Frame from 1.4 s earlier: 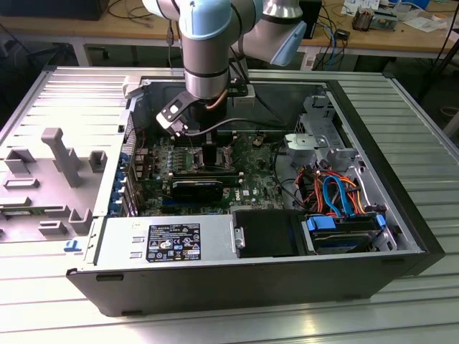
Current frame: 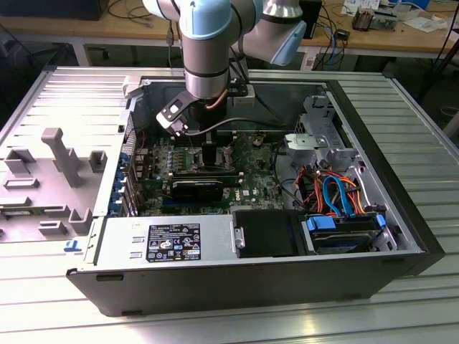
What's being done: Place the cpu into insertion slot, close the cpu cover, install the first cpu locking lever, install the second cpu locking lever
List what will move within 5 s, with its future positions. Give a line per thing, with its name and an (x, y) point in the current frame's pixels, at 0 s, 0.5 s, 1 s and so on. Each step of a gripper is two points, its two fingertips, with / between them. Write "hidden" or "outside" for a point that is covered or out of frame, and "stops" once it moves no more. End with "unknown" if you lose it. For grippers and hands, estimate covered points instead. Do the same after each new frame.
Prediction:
gripper: (209, 168)/(208, 148) (209, 168)/(208, 148) (209, 169)/(208, 149) (209, 169)/(208, 149) (209, 169)/(208, 149) (209, 169)/(208, 149) (209, 167)/(208, 147) (209, 166)/(208, 147) (209, 165)/(208, 146) (209, 162)/(208, 149) (209, 157)/(209, 153)

